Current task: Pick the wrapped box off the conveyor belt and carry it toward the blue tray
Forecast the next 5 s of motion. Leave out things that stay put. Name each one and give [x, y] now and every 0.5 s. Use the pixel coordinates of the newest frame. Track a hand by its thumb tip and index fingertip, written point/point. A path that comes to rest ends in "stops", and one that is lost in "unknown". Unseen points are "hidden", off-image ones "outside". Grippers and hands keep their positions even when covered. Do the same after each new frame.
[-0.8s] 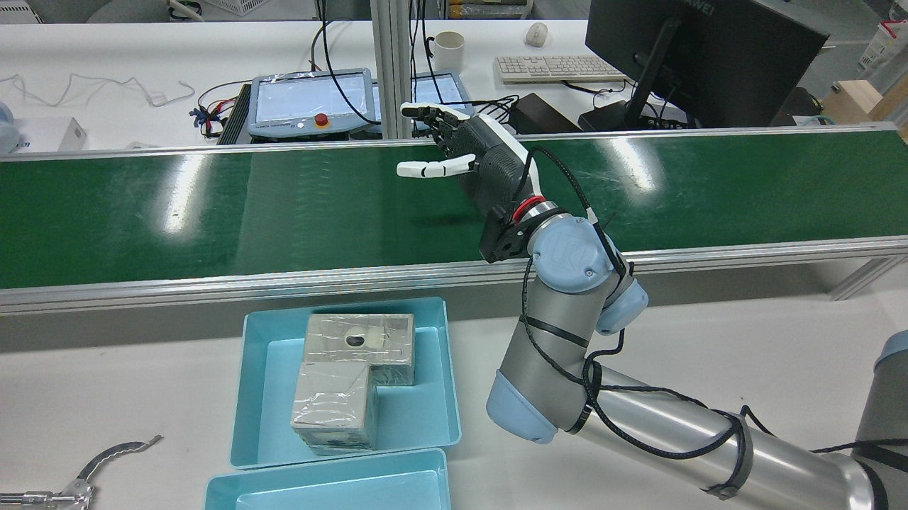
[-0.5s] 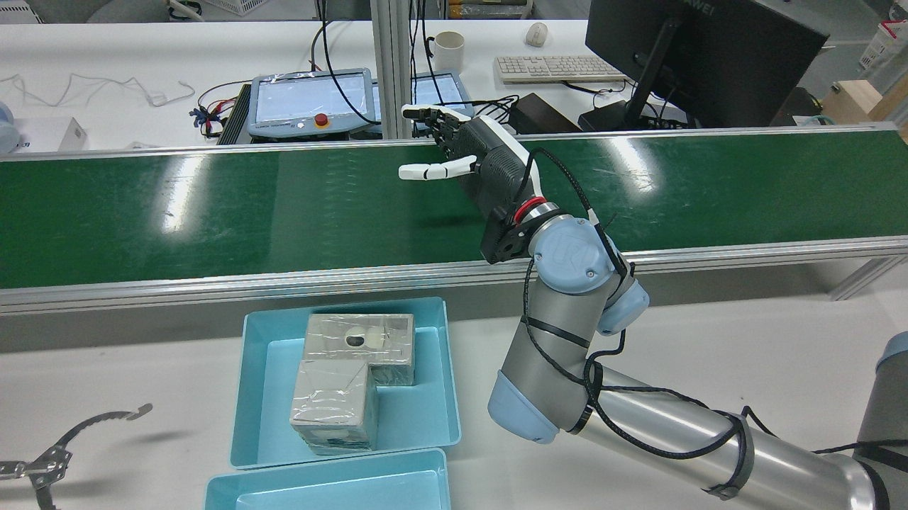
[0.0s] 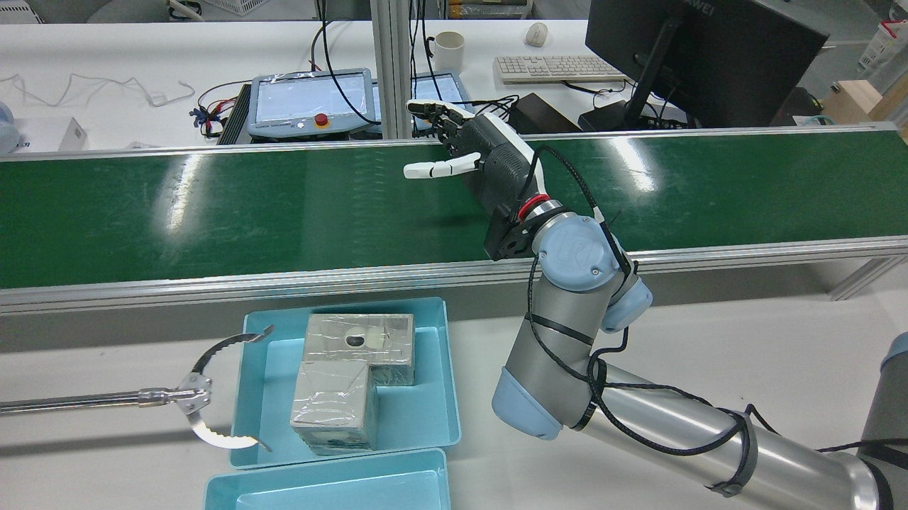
plastic-wrapped white box: hidden hidden hidden [11, 191] [25, 181] [63, 174] [122, 171] [159, 169] [212, 167] [270, 165] [314, 164]
plastic-wrapped gray box: [333, 407] [140, 447] [20, 472] hidden hidden hidden hidden hidden hidden hidden hidden
plastic-wrapped gray box with dark spot: [359, 350] [359, 350] [359, 350] [358, 350] [357, 353] [245, 340] [20, 309] hidden hidden hidden hidden

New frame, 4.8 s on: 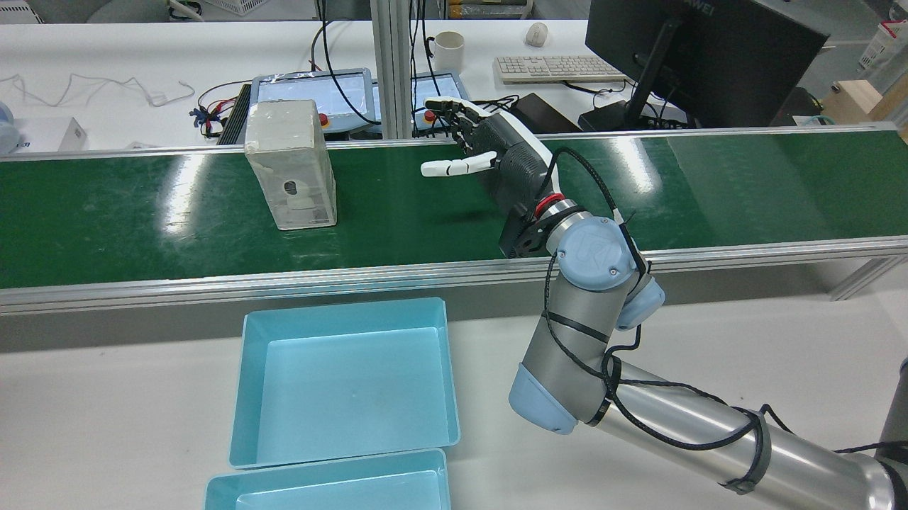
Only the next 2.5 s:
plastic-wrapped white box: [291, 164] [342, 163] [392, 161] [404, 178] [386, 210] [368, 241]
five-fingered robot hand: [423, 170]/[427, 105] [416, 174]/[423, 111] [410, 178]/[419, 116] [400, 202]/[406, 135] [386, 240]/[385, 162] [372, 278]/[364, 189]

